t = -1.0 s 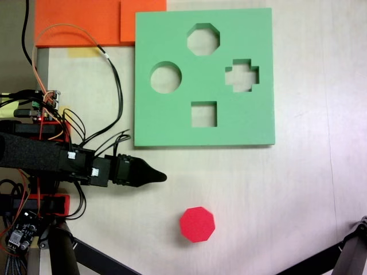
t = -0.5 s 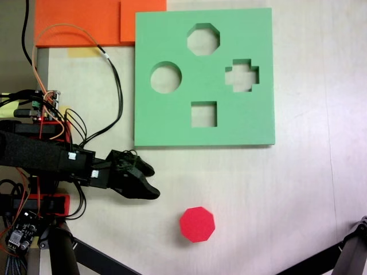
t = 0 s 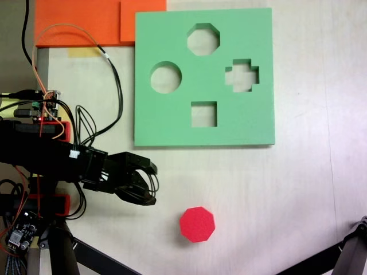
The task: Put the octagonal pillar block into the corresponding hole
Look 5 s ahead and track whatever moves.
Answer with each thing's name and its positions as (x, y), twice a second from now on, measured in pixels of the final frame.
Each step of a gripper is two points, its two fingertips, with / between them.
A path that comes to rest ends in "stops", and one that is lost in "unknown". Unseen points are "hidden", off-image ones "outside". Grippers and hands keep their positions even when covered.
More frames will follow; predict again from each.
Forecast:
red octagonal pillar block: (197, 225) (197, 225) (197, 225) (197, 224) (197, 224) (196, 221) (191, 208) (190, 158) (191, 80) (193, 47) (197, 43)
black robot gripper: (154, 202)/(156, 171) (160, 222)/(159, 182) (184, 238)/(184, 198) (194, 242)/(195, 203) (195, 242)/(197, 206) (195, 239)/(198, 205) (189, 225)/(191, 191) (184, 177)/(185, 138) (179, 99)/(183, 60) (182, 66)/(188, 28) (187, 61)/(191, 25)

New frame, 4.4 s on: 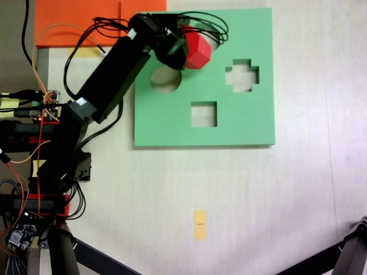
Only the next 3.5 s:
red octagonal pillar block: (193, 48) (196, 44) (199, 39) (202, 35) stops
black robot gripper: (181, 67)/(187, 29) (186, 62)/(191, 25) (190, 57)/(194, 22) (196, 53)/(198, 17) (193, 50)/(187, 10) (201, 117)/(185, 68) (197, 200)/(193, 175) (174, 184)/(172, 179)

